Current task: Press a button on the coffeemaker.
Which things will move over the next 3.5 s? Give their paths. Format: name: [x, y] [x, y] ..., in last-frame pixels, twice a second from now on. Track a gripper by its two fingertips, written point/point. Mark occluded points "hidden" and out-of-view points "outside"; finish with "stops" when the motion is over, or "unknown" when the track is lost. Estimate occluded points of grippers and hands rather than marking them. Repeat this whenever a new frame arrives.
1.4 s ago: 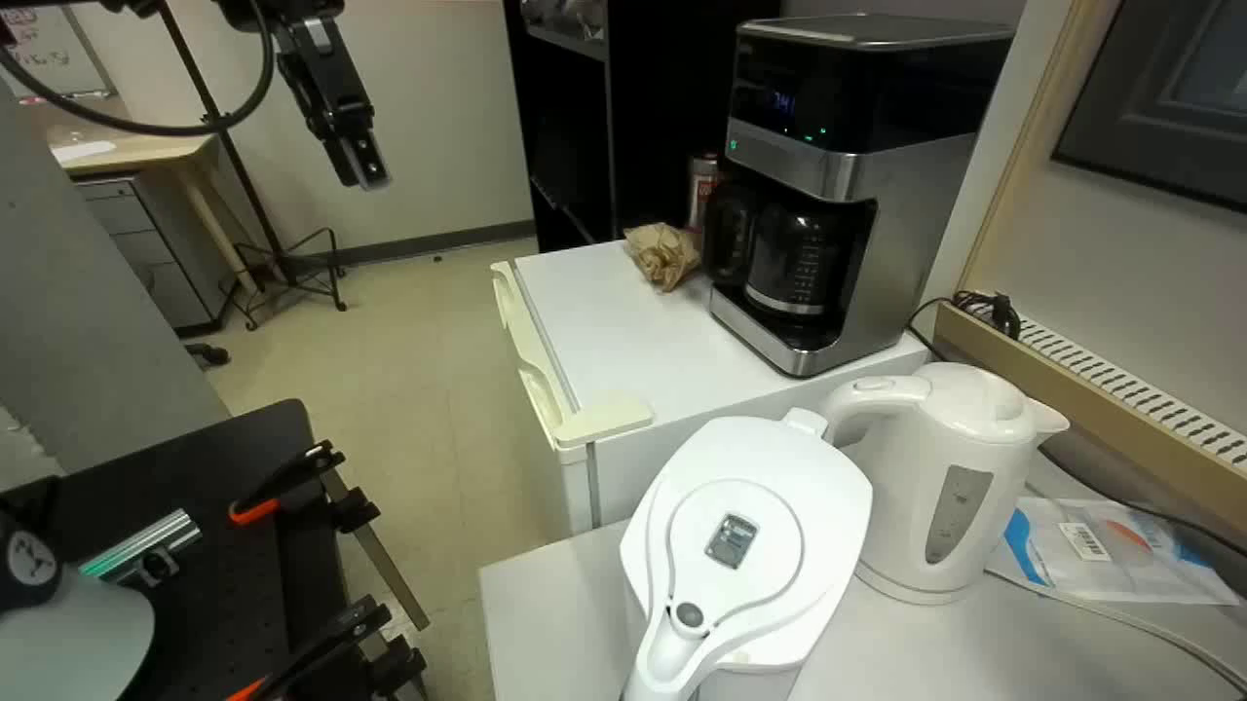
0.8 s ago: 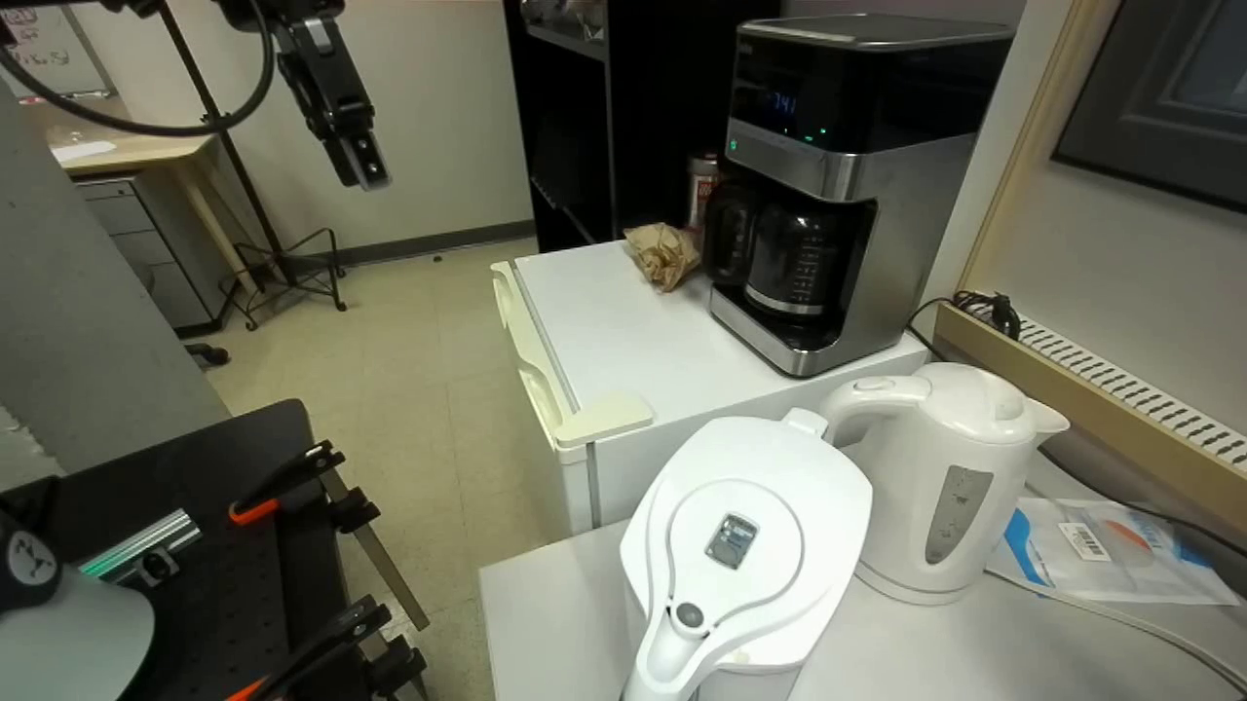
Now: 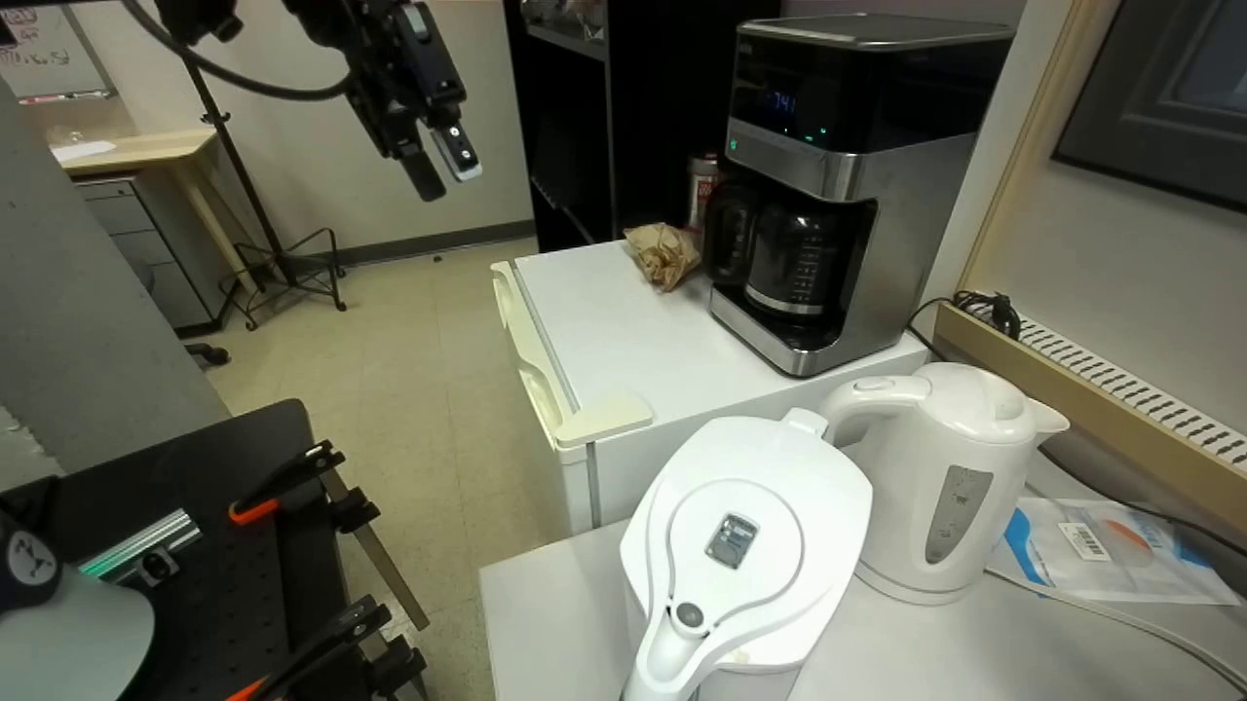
gripper: [472, 175]/[440, 196] [592, 163]/[578, 173] [685, 156]/[683, 158] [754, 154]/[752, 155] [789, 154]/[787, 155] [794, 155]/[792, 156] [751, 158]/[750, 158] [666, 169]/[665, 170]

